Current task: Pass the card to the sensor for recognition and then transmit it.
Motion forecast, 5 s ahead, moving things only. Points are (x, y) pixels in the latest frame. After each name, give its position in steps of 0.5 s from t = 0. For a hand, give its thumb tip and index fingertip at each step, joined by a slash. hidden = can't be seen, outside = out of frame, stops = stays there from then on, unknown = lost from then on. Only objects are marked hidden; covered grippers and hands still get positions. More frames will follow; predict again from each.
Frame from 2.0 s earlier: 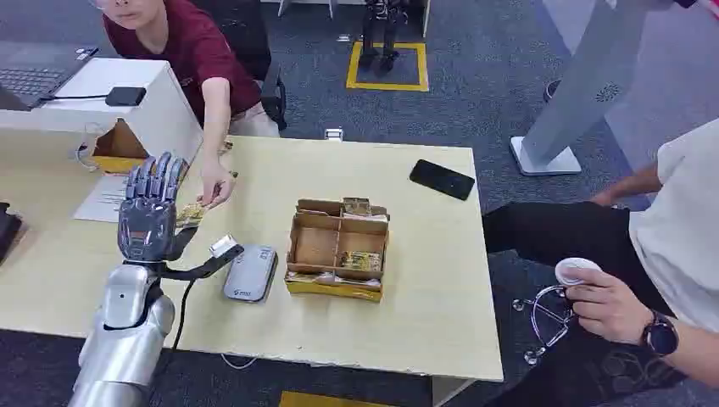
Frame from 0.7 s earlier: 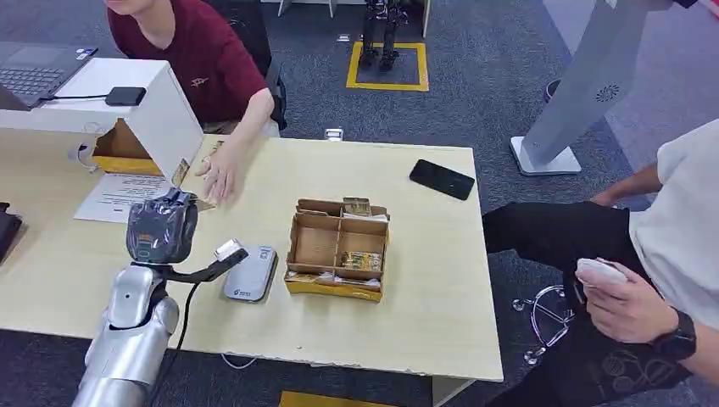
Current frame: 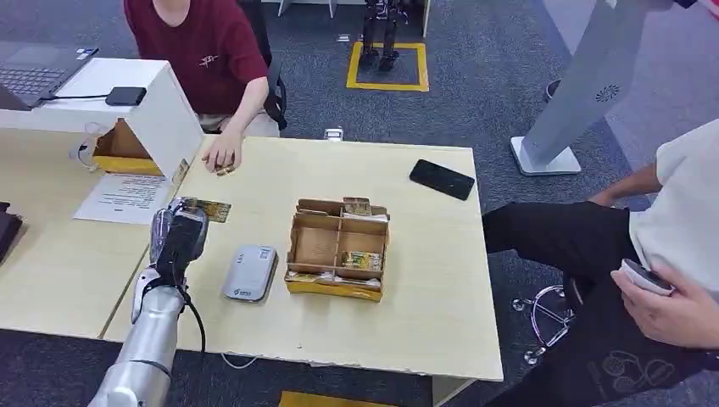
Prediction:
yellow printed card: (207, 210) (213, 228) (227, 240) (241, 253) (244, 257) (241, 255) (237, 254) (234, 259) (240, 267) (239, 264) (233, 261)
round white device: (646, 278) (662, 289) (641, 280) (621, 270) (611, 273) (608, 284) (606, 296) (599, 295) (588, 292) (590, 293) (604, 291)
robot hand: (199, 214)/(189, 202) (208, 228)/(190, 219) (221, 241)/(205, 230) (235, 254)/(221, 242) (239, 257)/(226, 245) (237, 255)/(223, 244) (235, 253)/(221, 243) (230, 256)/(218, 247) (236, 265)/(225, 254) (240, 265)/(228, 254) (231, 262)/(218, 253)
human hand on the left: (203, 160)/(210, 171) (199, 142)/(215, 170) (205, 140)/(215, 164) (211, 138)/(216, 158) (213, 138)/(216, 155) stops
human hand on the right: (654, 264)/(612, 272) (668, 279)/(627, 286) (646, 269)/(609, 277) (624, 259)/(590, 269) (613, 262)/(582, 272) (610, 273)/(580, 284) (607, 283)/(579, 296) (600, 283)/(573, 296) (588, 280)/(562, 294) (590, 282)/(563, 295) (604, 278)/(575, 292)

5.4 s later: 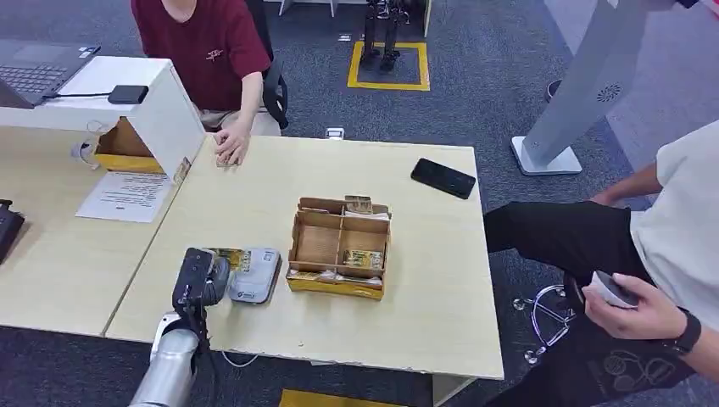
yellow printed card: (228, 259) (182, 224) (146, 190) (145, 172) (142, 162) (168, 161) (191, 160) (199, 161) (208, 161) (215, 161) (217, 163)
round white device: (615, 290) (597, 260) (585, 239) (573, 239) (561, 242) (583, 256) (605, 265) (624, 250) (643, 235) stops
robot hand: (224, 260)/(210, 252) (177, 228)/(160, 222) (142, 193)/(118, 188) (137, 174)/(119, 166) (134, 171)/(110, 158) (150, 187)/(102, 148) (175, 207)/(112, 147) (236, 243)/(196, 181) (297, 280)/(280, 215) (335, 307)/(339, 247) (330, 306)/(336, 246)
human hand on the left: (216, 138)/(216, 153) (217, 137)/(215, 150) (194, 134)/(191, 148) (156, 143)/(160, 154) (145, 147)/(152, 157) (173, 147)/(175, 155) (197, 148)/(196, 155) (203, 150)/(205, 158) (209, 152)/(214, 161) (211, 150)/(224, 160) (214, 152)/(224, 161)
human hand on the right: (615, 275)/(585, 289) (586, 254)/(571, 268) (571, 237)/(561, 255) (560, 237)/(551, 255) (548, 240)/(540, 256) (578, 248)/(560, 261) (603, 251)/(581, 263) (615, 238)/(603, 253) (628, 224)/(625, 242) (626, 221)/(629, 241) (619, 226)/(624, 246)

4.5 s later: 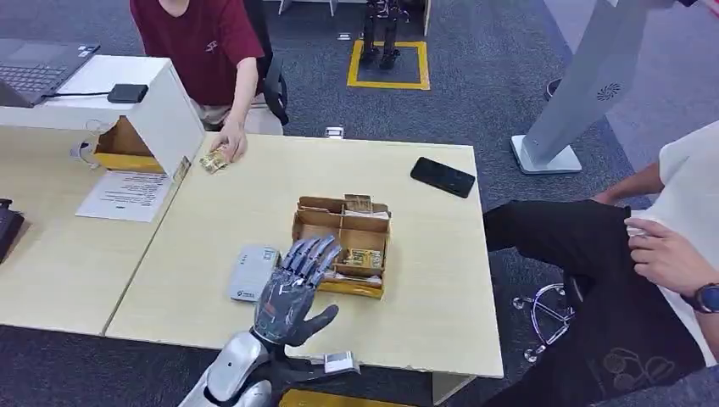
yellow printed card: (215, 161) (217, 163) (222, 160) (226, 153) (228, 149) (229, 145) (227, 156) stops
brown and gold card: hidden hidden hidden (308, 277) (308, 277) (308, 277) (308, 277) (306, 273) (296, 262) (287, 251) (277, 239)
round white device: (645, 229) (640, 232) (636, 235) (634, 237) (631, 238) (629, 239) (630, 242) (633, 242) (643, 237) (653, 233) (663, 228)
robot hand: (335, 307)/(339, 247) (330, 306)/(336, 246) (322, 301)/(327, 242) (315, 294)/(317, 236) (313, 293)/(315, 235) (311, 292)/(313, 233) (308, 278)/(308, 264) (309, 278)/(311, 265) (298, 264)/(300, 252) (288, 250)/(288, 238) (277, 236)/(276, 225)
human hand on the right: (626, 221)/(629, 241) (619, 226)/(624, 246) (614, 230)/(620, 249) (613, 233)/(618, 251) (611, 236)/(614, 253) (609, 238)/(611, 254) (610, 243)/(613, 257) (611, 242)/(615, 257) (621, 236)/(623, 252) (631, 230)/(631, 246) (640, 224)/(639, 241)

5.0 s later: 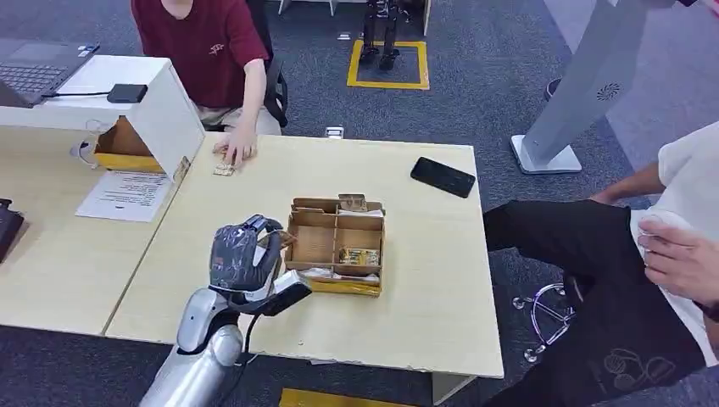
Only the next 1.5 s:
yellow printed card: (227, 157) (218, 156) (206, 153) (206, 153)
yellow printed card: (225, 168) hidden (204, 155) (204, 155)
brown and gold card: (277, 239) (260, 217) (226, 179) (211, 180)
round white device: (663, 228) (619, 228) (607, 238) (606, 242)
robot hand: (277, 236)/(276, 225) (259, 210)/(260, 200) (223, 172)/(223, 162) (212, 175)/(211, 166)
human hand on the left: (215, 150)/(227, 164) (202, 153)/(211, 166) (215, 151)/(220, 161) (225, 174)/(231, 183)
human hand on the right: (640, 224)/(639, 241) (599, 230)/(598, 245) (588, 239)/(588, 254) (585, 244)/(586, 257)

